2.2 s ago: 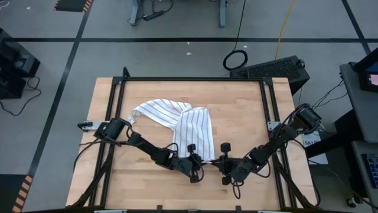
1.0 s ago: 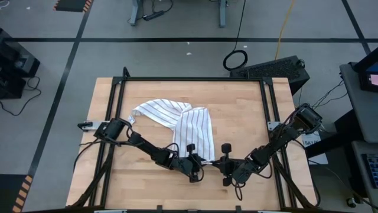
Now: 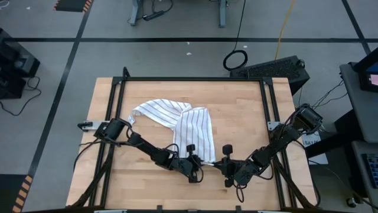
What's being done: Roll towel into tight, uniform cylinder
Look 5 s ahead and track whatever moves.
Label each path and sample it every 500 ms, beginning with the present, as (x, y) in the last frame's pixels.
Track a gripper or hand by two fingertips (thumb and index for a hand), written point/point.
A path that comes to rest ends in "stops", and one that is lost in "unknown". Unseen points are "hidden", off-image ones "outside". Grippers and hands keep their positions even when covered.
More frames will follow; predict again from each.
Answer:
robot's left gripper: (206, 162)/(206, 163) (206, 163)/(206, 163) (207, 163)/(207, 163) (208, 163)/(208, 163) (208, 163)/(208, 163) (208, 163)/(208, 163) (207, 161)/(208, 165) (195, 171)/(195, 179) (170, 171)/(170, 178) (171, 169)/(170, 175) (171, 164)/(172, 171)

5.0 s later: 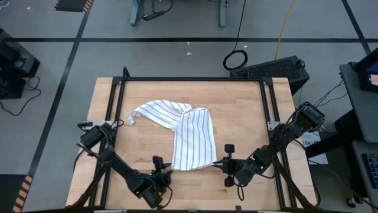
white striped towel: (183, 130) (183, 130) (183, 130) (183, 130) (183, 131) (184, 132) (184, 132) (184, 132) (183, 139) (194, 148) (203, 120)
robot's left gripper: (171, 164)/(172, 171) (171, 167)/(169, 172) (175, 164)/(171, 169) (177, 166)/(175, 168) (177, 169)/(177, 170) (175, 171)/(173, 176) (175, 170)/(172, 175) (175, 172)/(175, 172) (178, 177)/(178, 177) (170, 134)/(170, 134) (161, 74)/(161, 74)
robot's right gripper: (213, 164)/(213, 163) (213, 164)/(213, 163) (213, 164)/(213, 163) (213, 164)/(213, 163) (213, 164)/(213, 163) (213, 166)/(213, 166) (213, 166)/(213, 166) (213, 166)/(213, 166) (213, 164)/(213, 163) (235, 135)/(235, 135) (245, 78)/(246, 78)

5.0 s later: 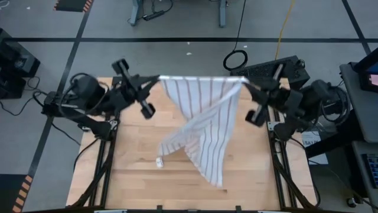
white striped towel: (203, 120) (202, 79) (195, 75) (192, 68) (191, 52) (190, 35) (191, 39) (191, 43) (196, 25) (198, 28) (197, 47)
hand on the left: outside outside outside outside outside (126, 211)/(111, 209) (132, 207)/(116, 199) (138, 204)/(120, 189) (131, 186)/(106, 175) (157, 198)/(150, 179) outside
hand on the right: outside outside outside outside outside (258, 211)/(270, 207) (253, 207)/(265, 194) (248, 202)/(260, 180) (265, 197)/(283, 175) (243, 198)/(248, 175) outside
robot's left gripper: (161, 74)/(161, 74) (158, 33)/(158, 34) (159, 31)/(159, 31) (160, 20)/(160, 20) outside outside outside outside outside outside (176, 28)/(177, 28)
robot's right gripper: (245, 78)/(246, 78) (243, 28)/(243, 27) (231, 23)/(231, 23) (226, 21)/(226, 20) outside outside outside outside outside outside (210, 23)/(210, 23)

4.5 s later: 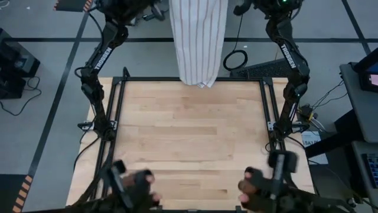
white striped towel: (198, 28) (197, 47) (197, 65) (197, 83) (197, 99) (197, 116) (196, 120) (196, 124) (196, 124) (197, 122) (197, 126)
robot's left gripper: outside (176, 28)/(177, 28) (174, 31)/(174, 31) (179, 85)/(179, 85) (175, 123)/(175, 123) (180, 144)/(180, 144) (176, 161)/(176, 161) (176, 161)/(176, 162) (175, 162)/(175, 162) (173, 158)/(173, 158) (176, 172)/(176, 173)
robot's right gripper: outside (210, 23)/(210, 23) (219, 25)/(219, 25) (215, 68)/(215, 68) (216, 108)/(216, 108) (213, 138)/(213, 138) (213, 152)/(213, 152) (217, 156)/(217, 156) (216, 158)/(216, 158) (219, 158)/(219, 158) (221, 165)/(221, 165)

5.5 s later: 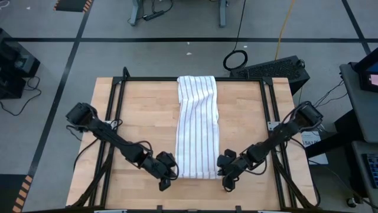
robot's left gripper: (175, 176)/(175, 177) (174, 178)/(174, 180) (169, 185)/(172, 189) (194, 140)/(197, 142) (177, 82)/(181, 81) (171, 79)/(175, 78) (174, 85)/(182, 84) (179, 81)/(185, 80) (179, 85)/(184, 84) (176, 84)/(180, 83) (179, 81)/(183, 81)
robot's right gripper: (219, 175)/(219, 174) (222, 185)/(222, 181) (229, 185)/(229, 179) (225, 153)/(227, 148) (220, 136)/(224, 135) (219, 132)/(224, 131) stops

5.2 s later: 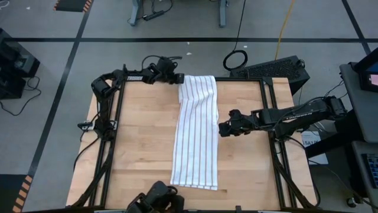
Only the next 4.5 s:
robot's left gripper: (182, 80)/(183, 80) (186, 69)/(186, 69) (183, 70)/(185, 71) (173, 81)/(178, 83) (169, 90)/(174, 92) (177, 91)/(182, 92) (175, 86)/(180, 86) stops
robot's right gripper: (219, 132)/(224, 132) (219, 134)/(223, 134) (219, 136)/(224, 135) (219, 135)/(224, 135) (218, 124)/(223, 125) (217, 104)/(221, 106) (211, 95)/(216, 97) (207, 94)/(212, 95) (212, 94)/(217, 95) (211, 92)/(216, 93)

